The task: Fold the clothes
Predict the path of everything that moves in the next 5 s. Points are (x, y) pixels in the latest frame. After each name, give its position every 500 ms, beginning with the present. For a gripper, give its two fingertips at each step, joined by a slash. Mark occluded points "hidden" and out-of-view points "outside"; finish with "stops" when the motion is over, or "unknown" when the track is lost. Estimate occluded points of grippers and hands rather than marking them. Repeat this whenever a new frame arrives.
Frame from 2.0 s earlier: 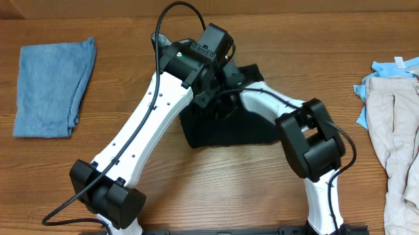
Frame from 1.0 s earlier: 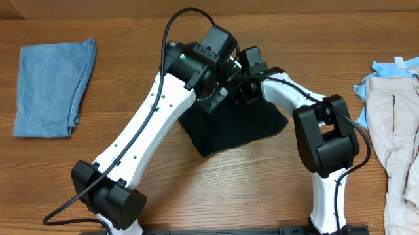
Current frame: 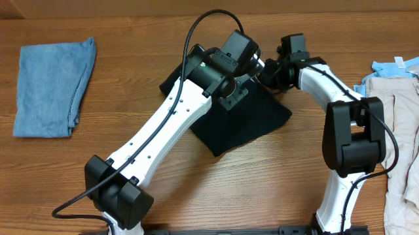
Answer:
black folded garment: (225, 104) (228, 106) (232, 108) (233, 110) stops
robot's left gripper: (228, 88)/(228, 88) (242, 88)/(242, 88) (256, 99)/(256, 99) (263, 113)/(264, 113) (262, 113)/(277, 132) (199, 55)/(221, 59) (203, 73)/(224, 77) (219, 56)/(220, 56) (236, 69)/(236, 69) (207, 60)/(207, 60) (215, 91)/(215, 91)
robot's right gripper: (260, 79)/(260, 79) (265, 91)/(265, 91) (267, 97)/(267, 97) (285, 92)/(285, 92) (299, 92)/(299, 92) (272, 89)/(272, 89) (272, 134)/(272, 134) (268, 99)/(268, 99) (265, 120)/(265, 120) (249, 115)/(249, 115) (242, 151)/(242, 151)

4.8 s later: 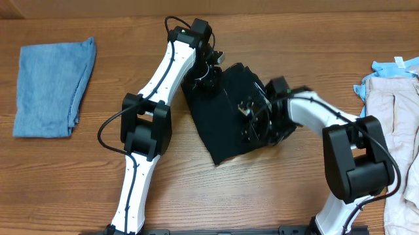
black folded garment: (234, 112) (234, 112) (234, 112) (234, 112) (236, 113) (238, 114) (239, 114) (239, 114) (228, 102) (189, 77) (151, 55)
robot's left gripper: (215, 91)/(215, 91) (214, 66)/(215, 66) (193, 83)/(193, 83) (163, 80)/(194, 74) (153, 97)/(190, 93) (179, 127)/(207, 119) (198, 136)/(226, 128) (210, 130)/(221, 124) (210, 122)/(210, 122) (174, 70)/(174, 70) (131, 40)/(131, 40)
robot's right gripper: (238, 145)/(238, 145) (253, 121)/(253, 121) (280, 125)/(281, 125) (276, 123)/(281, 126) (273, 121)/(284, 126) (263, 97)/(267, 98) (261, 105)/(264, 105) (261, 105)/(264, 106) (268, 75)/(289, 80) (285, 79)/(311, 90) (285, 79)/(311, 90)

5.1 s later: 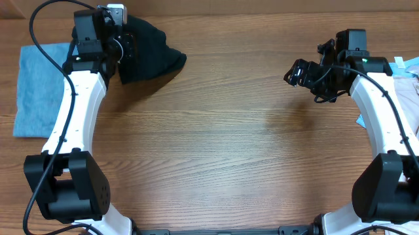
black folded garment: (145, 52) (147, 86) (141, 95) (141, 96) (141, 96) (141, 97) (148, 97) (176, 92) (178, 93) (185, 98) (187, 99)
robot's left gripper: (128, 39)/(128, 39) (136, 98)/(136, 98) (123, 107)/(143, 93) (132, 133)/(132, 133) (139, 66)/(139, 66) (104, 91)/(104, 91) (116, 120)/(116, 120) (168, 85)/(186, 77) (145, 81)/(168, 92) (155, 104)/(180, 96) (146, 105)/(173, 101)

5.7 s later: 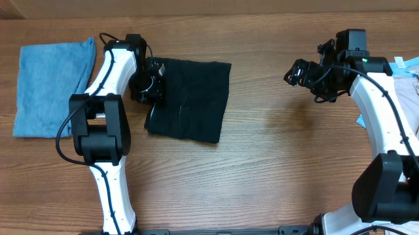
black folded garment: (189, 99) (154, 82) (102, 80) (71, 66) (45, 55) (36, 62) (32, 73) (33, 79) (35, 81) (39, 80) (42, 79)
robot's left gripper: (161, 104)/(164, 104) (124, 74)/(127, 75) (76, 67)/(79, 68) (36, 65)/(40, 65) (15, 49)/(19, 49) (12, 78)/(15, 77) outside/(17, 67) (71, 45)/(102, 37) (49, 57)/(75, 51) (48, 59)/(65, 56) (58, 58)/(58, 58)

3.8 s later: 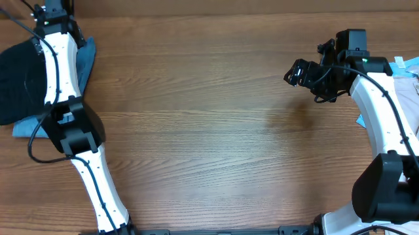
black folded garment: (34, 81) (38, 80) (41, 79) (44, 78) (44, 77) (49, 75) (51, 74) (52, 73) (58, 72) (64, 77) (70, 82)
blue folded cloth: (53, 89) (56, 89) (58, 89) (61, 89) (61, 89) (64, 88) (66, 88) (71, 87) stops
robot's left gripper: (42, 52)/(69, 42) (50, 57)/(70, 53) (52, 59)/(53, 59) (70, 61)/(70, 61) (74, 62)/(75, 62) (77, 56)/(77, 56) (78, 55)/(78, 55) (61, 43)/(62, 43) (75, 48)/(75, 48) (98, 82)/(129, 80) (63, 77)/(84, 67)
robot's right gripper: (285, 79)/(311, 90) (285, 79)/(311, 90) (285, 79)/(311, 90) (285, 79)/(311, 90) (281, 56)/(303, 70) (207, 68)/(207, 68) (171, 88)/(171, 88) (184, 69)/(184, 69) (213, 66)/(213, 66) (214, 68)/(216, 70) (277, 44)/(282, 64)

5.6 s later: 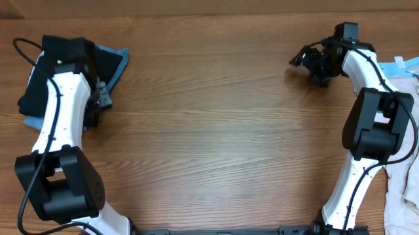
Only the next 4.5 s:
black folded garment: (68, 80) (68, 80) (68, 80) (66, 81) (65, 84) (64, 84) (63, 84) (63, 84) (62, 84) (42, 88)
blue folded cloth: (73, 87) (73, 87) (73, 87) (73, 87) (73, 87) (73, 87) (73, 87) (73, 87) (72, 87) (53, 89)
robot's left gripper: (81, 114)/(100, 108) (84, 108)/(109, 103) (86, 112)/(101, 110) (71, 119)/(71, 119) (60, 123)/(85, 127) (59, 85)/(59, 85) (72, 102)/(72, 102) (128, 86)/(128, 86) (113, 84)/(114, 84) (88, 80)/(88, 80)

